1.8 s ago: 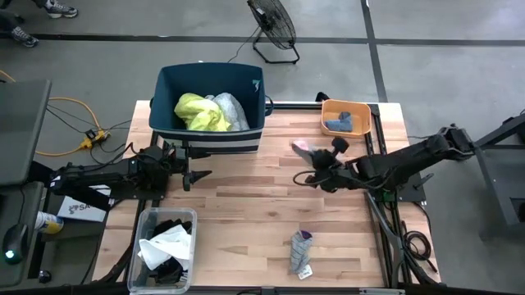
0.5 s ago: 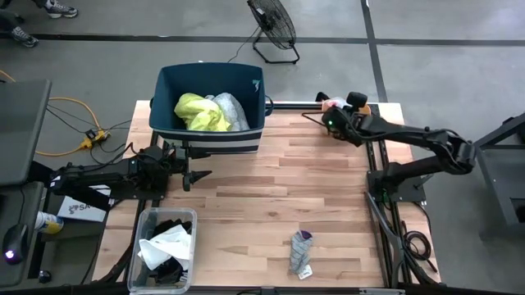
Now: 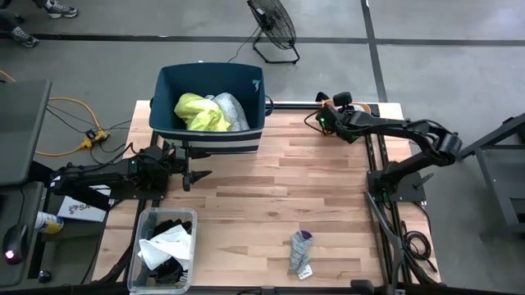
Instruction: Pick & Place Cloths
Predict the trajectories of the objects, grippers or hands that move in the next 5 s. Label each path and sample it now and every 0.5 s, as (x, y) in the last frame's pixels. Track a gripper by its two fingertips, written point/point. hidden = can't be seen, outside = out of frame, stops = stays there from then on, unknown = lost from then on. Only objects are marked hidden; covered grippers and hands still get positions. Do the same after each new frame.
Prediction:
pink and gray sock: (349, 109) (354, 100) (344, 95) (345, 111) (346, 118) (346, 122) (346, 125) (346, 129) (346, 129) (346, 126) (346, 123)
robot's right gripper: (350, 109)/(350, 109) (350, 95)/(350, 95) (348, 97)/(348, 96) (344, 113)/(344, 113) (350, 116)/(350, 116) (342, 122)/(343, 122) (337, 122)/(338, 122) (342, 116)/(349, 114) (340, 127)/(348, 124) (341, 138)/(341, 138) (345, 146)/(345, 146)

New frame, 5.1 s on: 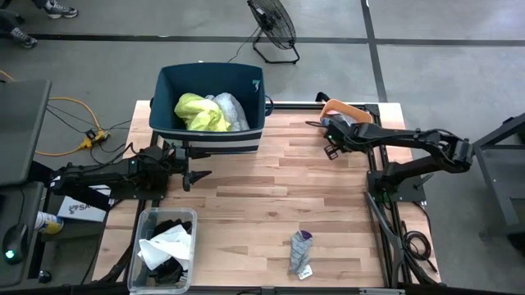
robot's right gripper: (345, 143)/(345, 143) (349, 131)/(349, 131) (349, 128)/(349, 128) (347, 130)/(347, 130) (347, 126)/(347, 126) (344, 127)/(348, 126) (336, 127)/(346, 124) (335, 125)/(344, 122) (335, 119)/(345, 117) (319, 138)/(326, 133) (311, 178)/(314, 170)

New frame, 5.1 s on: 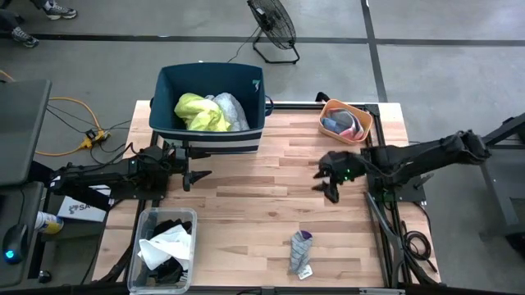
gray sock with purple toe: (301, 253) (301, 253) (301, 253) (301, 253) (301, 253) (300, 254) (290, 243) (300, 192) (316, 146) (332, 123) (336, 122)
robot's right gripper: (312, 187)/(314, 177) (315, 226)/(310, 214) (308, 249)/(300, 238) (306, 252)/(298, 242) (306, 250)/(300, 243) (304, 248)/(303, 245) (295, 235)/(295, 234) (299, 195)/(299, 195) (321, 146)/(321, 146) (339, 121)/(339, 121) (357, 116)/(357, 116)

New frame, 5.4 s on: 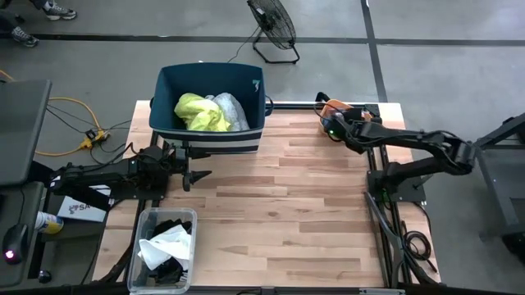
small orange basket: (345, 121) (345, 121) (345, 120) (342, 121) (337, 123) stops
gray sock with purple toe: (339, 121) (339, 121) (338, 122) (336, 123) (331, 124) stops
blue sock: (335, 125) hidden hidden hidden hidden hidden hidden (323, 129) stops
robot's right gripper: (356, 116)/(356, 116) (345, 123)/(345, 123) (340, 126)/(341, 125) (327, 129)/(336, 127) (323, 130)/(332, 126) (326, 125)/(335, 120) (310, 141)/(316, 136) (311, 181)/(312, 172) (319, 193)/(317, 183) (325, 190)/(322, 181) (330, 184)/(326, 174)

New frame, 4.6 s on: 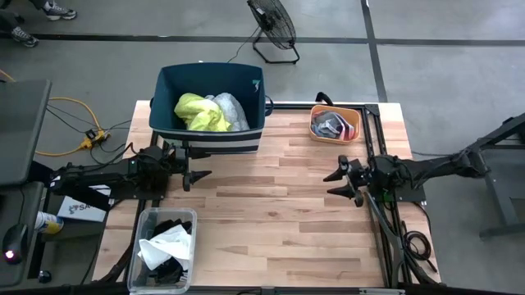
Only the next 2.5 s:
robot's right gripper: (326, 191)/(323, 181) (330, 182)/(327, 172) (329, 170)/(327, 160) (327, 162)/(327, 154) stops

